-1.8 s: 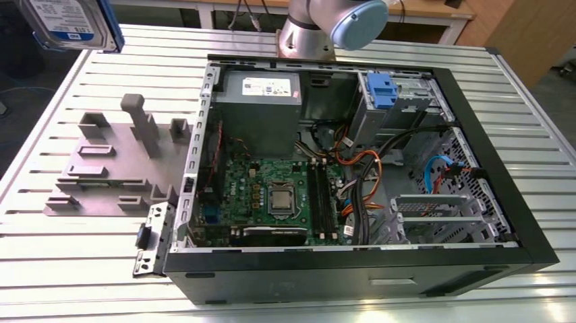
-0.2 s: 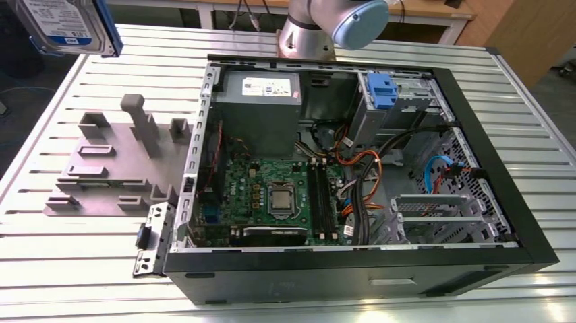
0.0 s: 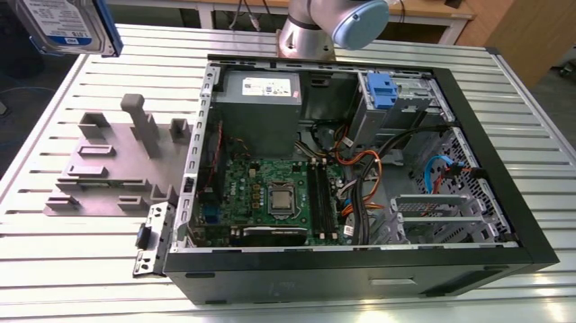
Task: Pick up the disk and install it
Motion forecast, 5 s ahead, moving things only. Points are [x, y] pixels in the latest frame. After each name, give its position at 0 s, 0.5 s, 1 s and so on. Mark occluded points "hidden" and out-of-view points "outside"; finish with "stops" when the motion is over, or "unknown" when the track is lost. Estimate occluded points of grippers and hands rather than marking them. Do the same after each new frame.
hard disk in blue caddy: [68, 22] [67, 22] [66, 21] [66, 21] [66, 21] [67, 22] [71, 22] [76, 22] [78, 22] stops

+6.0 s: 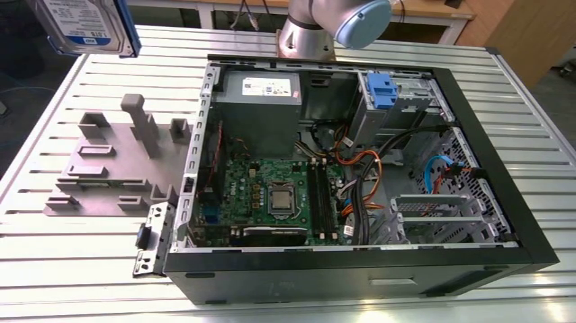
hard disk in blue caddy: [85, 22] [87, 22] [89, 22] [90, 23] [92, 23] [94, 23] [95, 23] [97, 23] [99, 23] stops

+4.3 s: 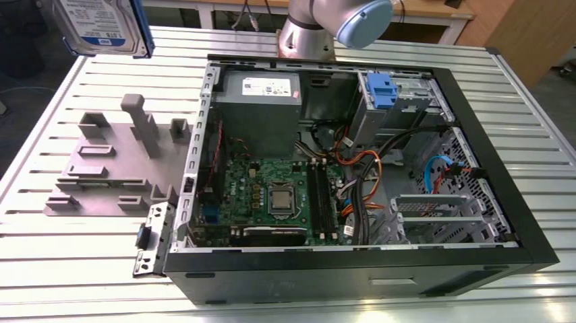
hard disk in blue caddy: [100, 23] [102, 23] [104, 23] [106, 23] [108, 23] [110, 24] [112, 24] [114, 24] [116, 24] stops

